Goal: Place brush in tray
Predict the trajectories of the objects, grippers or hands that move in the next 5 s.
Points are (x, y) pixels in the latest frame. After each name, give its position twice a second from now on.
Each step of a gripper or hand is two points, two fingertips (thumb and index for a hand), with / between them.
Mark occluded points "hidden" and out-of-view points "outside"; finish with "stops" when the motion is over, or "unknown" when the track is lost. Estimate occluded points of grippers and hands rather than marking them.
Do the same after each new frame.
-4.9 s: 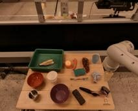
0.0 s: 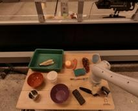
black-handled dish brush: (96, 91) (96, 91) (96, 92) (97, 92) (97, 92) (98, 92) (98, 91) (99, 88) (98, 85) (96, 82) (94, 79)
crumpled grey-blue cloth: hidden hidden hidden (92, 77) (91, 76) (89, 76) stops
robot's right gripper: (94, 92)/(89, 78) (94, 92)/(88, 78) (93, 92)/(88, 78) (92, 92)/(87, 78) (92, 91)/(87, 78) (92, 91)/(87, 78) (91, 89)/(88, 80) (90, 85)/(89, 83) (90, 85)/(89, 84) (88, 85)/(88, 84) (86, 79)/(86, 78)

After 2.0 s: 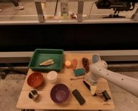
black-handled dish brush: (97, 92) (98, 92) (98, 91) (99, 88) (98, 85) (96, 82) (94, 79) (88, 75) (82, 71) (77, 67) (73, 63)
human hand: outside outside outside outside (22, 2)/(20, 3) outside outside (5, 16)/(4, 19) (7, 16)/(5, 19) (9, 16)/(7, 19) (10, 16)/(8, 19)
robot's right gripper: (92, 91)/(87, 78) (92, 91)/(87, 78) (91, 89)/(88, 80) (90, 85)/(89, 83) (90, 85)/(89, 84) (88, 85)/(88, 84) (86, 79)/(86, 78) (83, 73)/(83, 72) (79, 69)/(79, 68) (72, 67)/(71, 66) (69, 64)/(68, 63)

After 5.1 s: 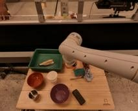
black-handled dish brush: (72, 63) hidden hidden hidden hidden (50, 54) (47, 58) (45, 60) (44, 60) (46, 60) (48, 59)
pale yellow corn cob: (47, 63) (47, 63) (47, 63) (47, 63) (47, 63) (47, 63) (47, 63) (47, 63) (47, 63) (46, 59) (46, 54)
human hand: (10, 16)/(8, 19) (10, 16)/(8, 19) (10, 16)/(8, 19) (10, 16)/(8, 19) (10, 16)/(8, 19) (10, 16)/(8, 19) (9, 16)/(8, 19) (9, 16)/(8, 19) (9, 15)/(9, 19) (8, 16)/(7, 19) (6, 16)/(5, 19)
robot's right gripper: (68, 63)/(68, 62) (64, 61)/(64, 60) (59, 59)/(59, 58) (55, 57)/(54, 56) (51, 56)/(50, 56) (49, 57)/(48, 56) (47, 58)/(46, 57) (46, 58)/(45, 58) (46, 61)/(41, 56) (51, 63)/(39, 53) (51, 64)/(38, 54)

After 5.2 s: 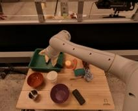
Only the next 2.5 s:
black-handled dish brush: (50, 59) (51, 59) (52, 60) stops
human hand: (6, 16)/(4, 19) (8, 15)/(9, 17) (11, 13)/(13, 15) (13, 12)/(16, 14) (15, 11)/(19, 13) (18, 10)/(21, 12)
robot's right gripper: (53, 64)/(40, 53) (59, 63)/(47, 53) stops

